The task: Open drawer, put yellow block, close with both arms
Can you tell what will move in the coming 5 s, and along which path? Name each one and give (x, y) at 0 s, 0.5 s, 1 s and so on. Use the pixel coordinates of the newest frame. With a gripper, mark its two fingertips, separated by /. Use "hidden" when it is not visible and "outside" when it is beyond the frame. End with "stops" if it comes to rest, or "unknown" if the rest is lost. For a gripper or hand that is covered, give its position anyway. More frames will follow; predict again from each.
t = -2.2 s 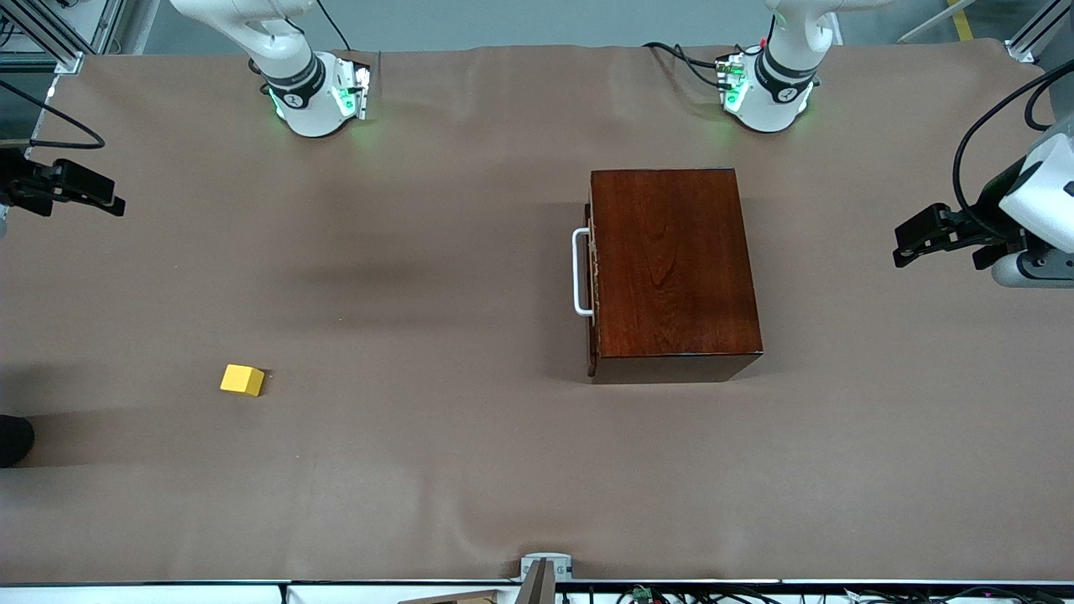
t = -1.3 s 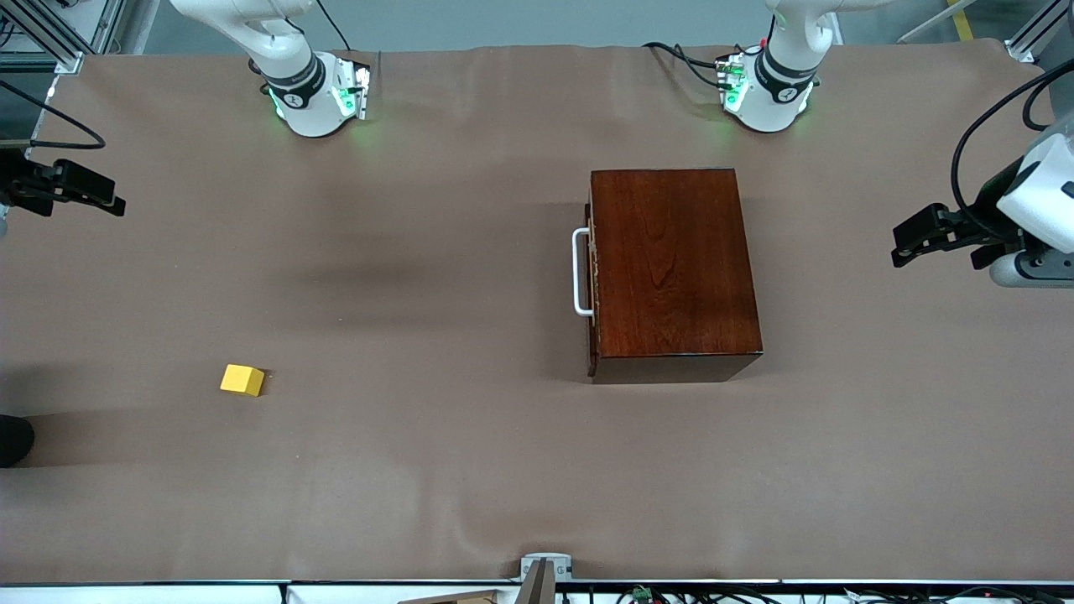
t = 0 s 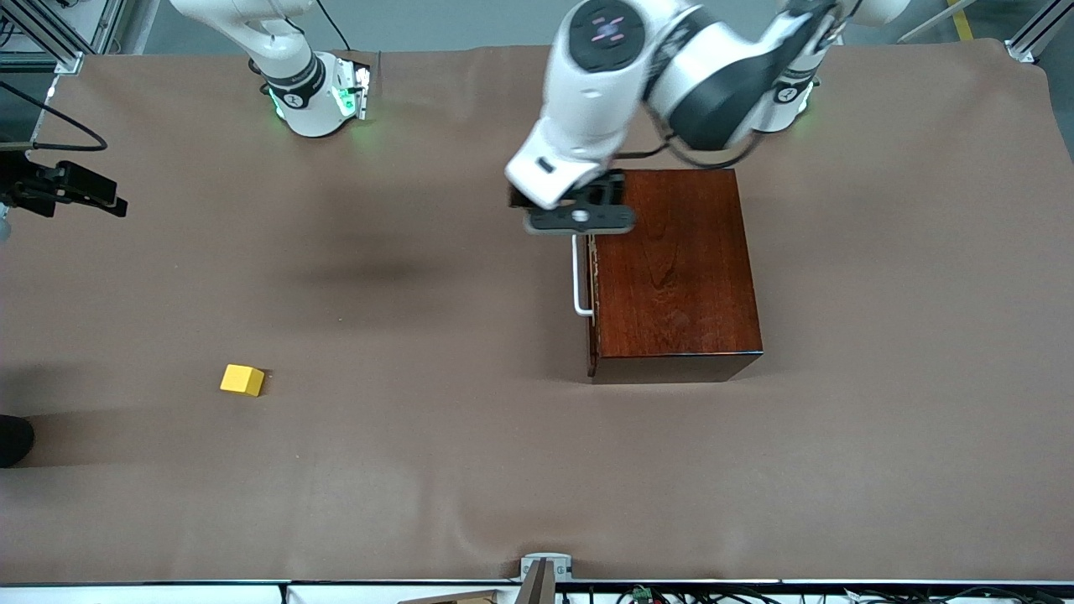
yellow block: (243, 381) (243, 381) (243, 381) (243, 381) (243, 381) (243, 381) (243, 381) (228, 379) (210, 378) (227, 365) (238, 355)
wooden drawer with white handle: (658, 275) (658, 275) (658, 275) (658, 275) (658, 275) (656, 275) (655, 275) (636, 276) (615, 277) (594, 277) (585, 278)
robot's left gripper: (531, 214)/(590, 213) (510, 234)/(561, 233) (529, 258)/(574, 261) (541, 270)/(587, 272) (540, 274)/(586, 270) (536, 271)/(581, 266) (531, 272)/(576, 266) (504, 272)/(550, 269) (486, 271)/(532, 270) (463, 268)/(510, 269) (452, 271)/(499, 273)
robot's right gripper: (56, 210)/(123, 210) (57, 210)/(123, 210) (62, 215)/(127, 215) (93, 296)/(151, 297) (167, 375)/(217, 376) (201, 387)/(246, 388) (218, 386)/(251, 387) (217, 381)/(243, 379) (191, 388)/(217, 373) (217, 377)/(232, 349) (221, 365)/(225, 334)

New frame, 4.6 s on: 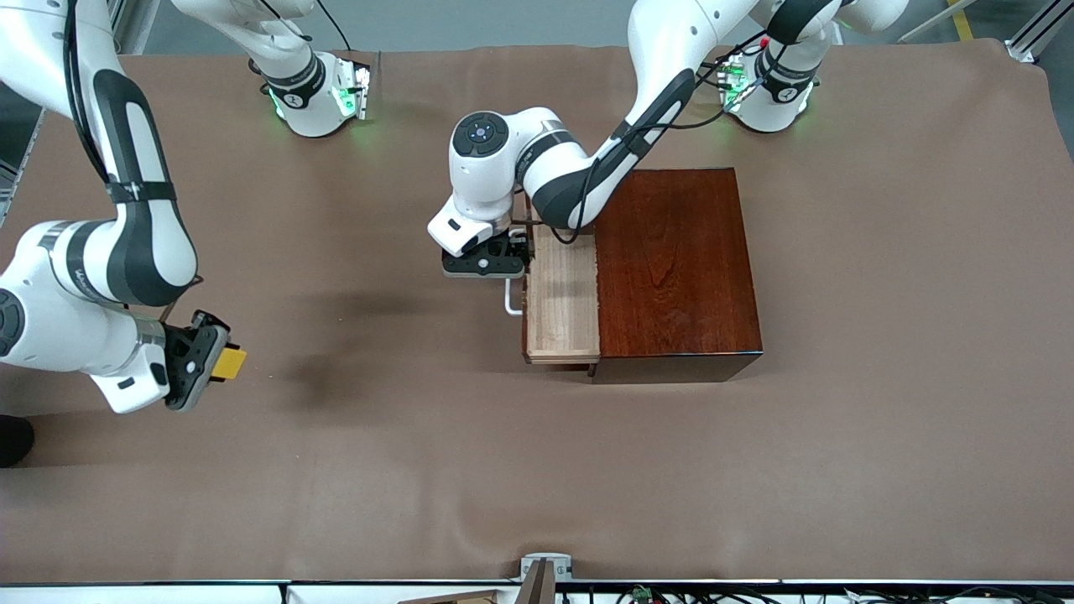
yellow block: (228, 362) (239, 354) (257, 346) (324, 334) (439, 304) (530, 276) (553, 272) stops
robot's left gripper: (461, 269)/(508, 269) (449, 271)/(496, 274) (445, 273)/(492, 275) (476, 273)/(529, 268) (639, 273)/(703, 256) (834, 266)/(906, 261) (917, 269)/(991, 271) (914, 271)/(988, 274) (916, 273)/(989, 275) (888, 267)/(962, 279) (799, 255)/(860, 292)
robot's right gripper: (219, 375)/(232, 346) (223, 365)/(226, 334) (258, 363)/(257, 332) (318, 353)/(316, 321) (448, 313)/(445, 282) (550, 283)/(547, 256) (562, 288)/(559, 260) (562, 294)/(558, 249) (411, 312)/(433, 259) (231, 338)/(284, 297) (116, 275)/(185, 258)

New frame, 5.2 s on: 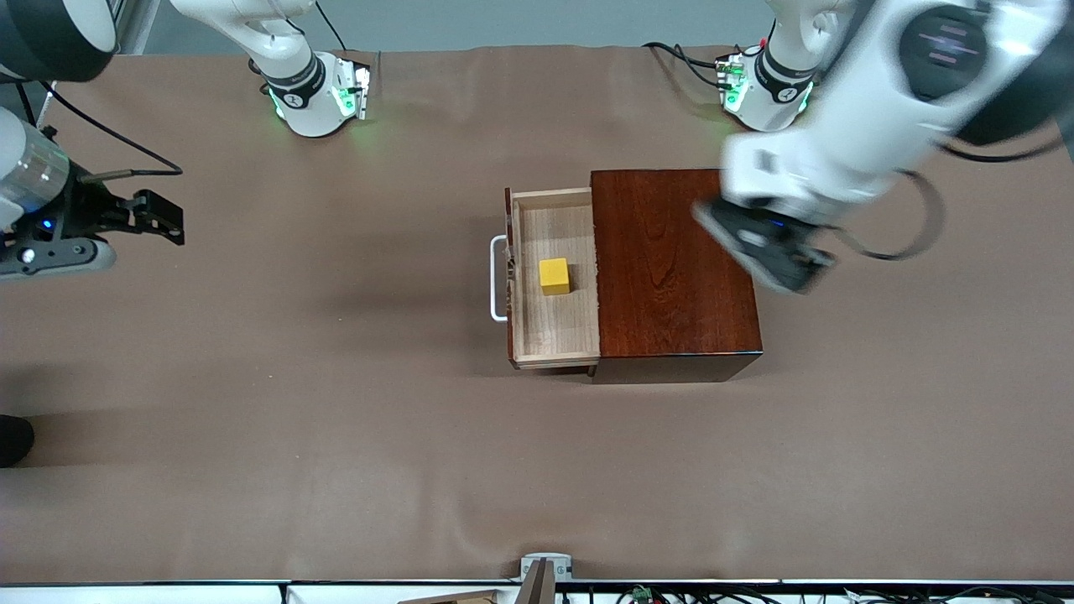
yellow block: (554, 277) (554, 277) (554, 277) (557, 275) (581, 274) hidden hidden hidden hidden hidden hidden
wooden drawer with white handle: (577, 279) (577, 279) (577, 279) (580, 279) (604, 277) (623, 276) (641, 276) (658, 275) stops
robot's left gripper: (724, 236)/(773, 284) (522, 196)/(539, 249) (473, 238)/(480, 284) (493, 248)/(500, 292) (526, 246)/(530, 290) (579, 248)/(582, 293) (584, 249)/(590, 294) (532, 235)/(573, 264) (667, 258)/(736, 258) (833, 262)/(904, 259) (898, 252)/(972, 255)
robot's right gripper: (109, 249)/(179, 239) (86, 234)/(155, 229) (84, 235)/(152, 231) (78, 235)/(146, 231) (80, 235)/(148, 231) (81, 235)/(148, 231) (82, 235)/(149, 231) (82, 236)/(149, 232) (76, 235)/(144, 232) (69, 244)/(138, 240) (63, 245)/(132, 242)

